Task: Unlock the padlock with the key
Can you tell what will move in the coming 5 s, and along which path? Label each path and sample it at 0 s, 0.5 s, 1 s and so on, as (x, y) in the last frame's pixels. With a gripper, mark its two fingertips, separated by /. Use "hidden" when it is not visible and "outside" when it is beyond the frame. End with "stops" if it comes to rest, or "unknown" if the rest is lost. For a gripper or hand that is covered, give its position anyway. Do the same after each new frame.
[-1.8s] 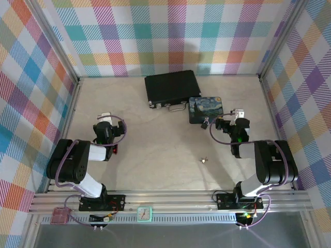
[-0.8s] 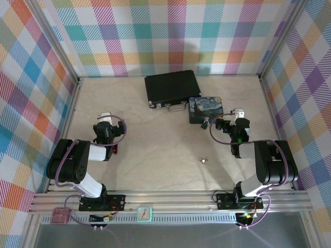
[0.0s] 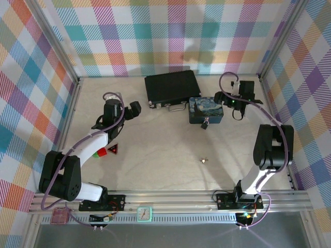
blue Starry Night tin box: (206, 110) (199, 115) (183, 122) (163, 129) (155, 131) stops
small black padlock: (205, 125) (200, 130) (187, 137) (168, 144) (160, 147) stops
small silver keys on ring: (204, 160) (204, 160) (204, 160) (204, 160) (204, 160) (203, 160) (203, 159) (201, 156) (200, 152) (193, 139) (186, 123)
robot's left gripper: (120, 110)/(136, 104) (125, 115)/(139, 109) (125, 115)/(139, 108) (125, 113)/(138, 107) (134, 119)/(148, 113) (135, 119)/(149, 114) (132, 118)/(146, 112) (132, 118)/(146, 112) (137, 113)/(151, 108) (153, 114)/(164, 113) (170, 122)/(174, 126)
robot's right gripper: (217, 98)/(230, 101) (210, 109)/(219, 110) (190, 120)/(198, 119) (166, 126)/(176, 125) (195, 145)/(206, 146) (203, 153)/(209, 155) (194, 154)/(200, 155) (201, 156)/(204, 156) (201, 149)/(201, 149) (195, 134)/(195, 134) (183, 118)/(184, 118)

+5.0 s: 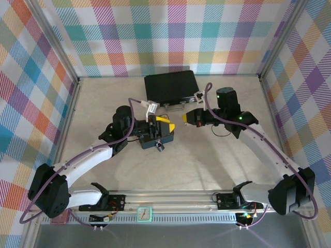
small silver keys on ring: (186, 123) (182, 120) (181, 119) (180, 118) (178, 117) stops
robot's left gripper: (170, 122)/(174, 126) (178, 124)/(180, 126) (180, 121)/(181, 123) (180, 119)/(180, 119) (177, 115)/(177, 115) (176, 117)/(176, 117) (176, 118)/(176, 118) (166, 113)/(172, 115) (167, 110)/(172, 111) (170, 108)/(172, 109) (173, 110)/(173, 110)
robot's right gripper: (183, 118)/(183, 117) (179, 115)/(180, 115) (179, 116)/(179, 116) (178, 114)/(178, 114) (183, 111)/(188, 109) (181, 117)/(183, 116) (177, 117)/(178, 117) stops

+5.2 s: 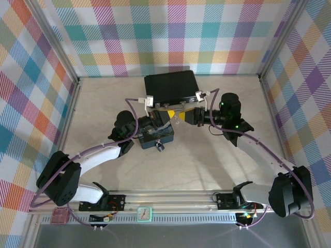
blue Starry Night tin box: (155, 131) (155, 131) (155, 131) (155, 131) (155, 131) (155, 131) (155, 130) (155, 130) (155, 129) (157, 126) (158, 124)
small black padlock: (160, 147) (160, 147) (160, 147) (160, 147) hidden hidden hidden hidden hidden hidden (167, 138)
small silver keys on ring: (176, 118) (176, 119) (175, 120) (174, 120) (180, 129) (186, 139) (186, 139) (187, 140) (187, 141) (188, 141) (189, 142)
robot's left gripper: (173, 111)/(173, 111) (173, 111)/(173, 111) (174, 112)/(174, 112) (171, 111)/(172, 111) (149, 117)/(160, 116) (149, 145)/(161, 143) (152, 148)/(164, 145) (156, 146)/(164, 143) (157, 143)/(162, 141) (155, 144)/(167, 141) (164, 138)/(169, 137)
robot's right gripper: (179, 115)/(180, 114) (177, 118)/(178, 116) (175, 119)/(175, 118) (175, 118)/(175, 117) (180, 122)/(180, 122) (187, 140)/(188, 140) (188, 141)/(189, 141) (189, 141)/(189, 141) (189, 142)/(190, 142) stops

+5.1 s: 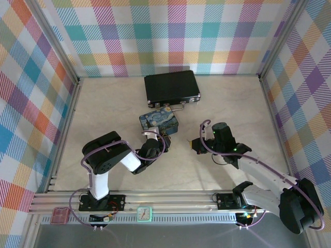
small silver keys on ring: (189, 143) (188, 147) (181, 151) (175, 148) (172, 146) (170, 147) (169, 148) (169, 147) stops
robot's left gripper: (165, 138)/(168, 137) (164, 140)/(165, 140) (161, 138)/(162, 138) stops
robot's right gripper: (191, 144)/(191, 144) (190, 146)/(191, 146) (181, 150)/(182, 150) (174, 145)/(174, 146) (173, 144)/(173, 144) (170, 147)/(170, 147) (169, 146)/(169, 146) stops

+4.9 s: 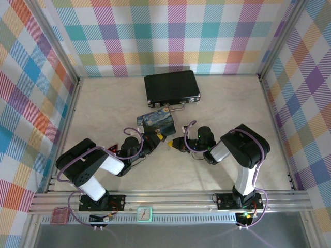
blue Starry Night tin box: (157, 125) (160, 127) (161, 128) (164, 129) (165, 131) (166, 130) (174, 135) (177, 135) (177, 135) (179, 130) (180, 129)
small black padlock: (163, 138) (162, 137) (163, 137) (166, 139) (166, 136) (167, 134) (175, 144) (174, 151) (174, 151) (177, 148) (180, 147)
small silver keys on ring: (168, 145) (168, 144) (169, 143) (171, 145) (170, 142) (170, 140) (181, 150) (177, 158) (178, 160) (178, 158) (181, 155)
robot's left gripper: (161, 138)/(161, 137) (162, 137)/(163, 137) (163, 138)/(163, 137) (167, 141)/(167, 140) (167, 138)/(167, 138) (167, 133)/(167, 133) (175, 141)/(175, 141) (174, 151)/(174, 151) (161, 149)/(166, 145) (152, 135)/(160, 130) (144, 127)/(155, 122)
robot's right gripper: (169, 144)/(169, 144) (169, 141)/(169, 142) (169, 141)/(169, 141) (171, 143)/(172, 143) (171, 141)/(171, 141) (171, 137)/(171, 137) (182, 139)/(185, 142) (190, 141)/(197, 144) (183, 146)/(196, 150) (185, 135)/(198, 138) (183, 132)/(197, 130)

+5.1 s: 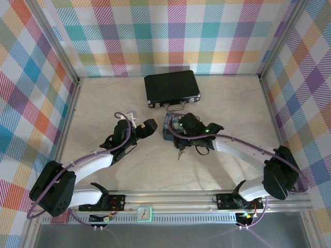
blue Starry Night tin box: (180, 129) (180, 128) (179, 128) (180, 127) (180, 127) (179, 127) (179, 126) (177, 126) stops
robot's left gripper: (143, 127)/(155, 122) (139, 126)/(149, 121) (134, 124)/(144, 117) (143, 119)/(152, 113) (152, 120)/(162, 116) (160, 123)/(168, 120) (162, 123)/(170, 120) (152, 122)/(162, 117) (153, 138)/(158, 134) (163, 135)/(165, 132) (166, 130)/(167, 130)
robot's right gripper: (177, 141)/(191, 137) (176, 151)/(186, 146) (176, 149)/(181, 146) (179, 148)/(181, 147) (178, 148)/(180, 147) (175, 146)/(176, 145) (173, 146)/(174, 144) (169, 143)/(171, 142) (167, 142)/(168, 141) (167, 143)/(168, 142) (166, 143)/(171, 139)

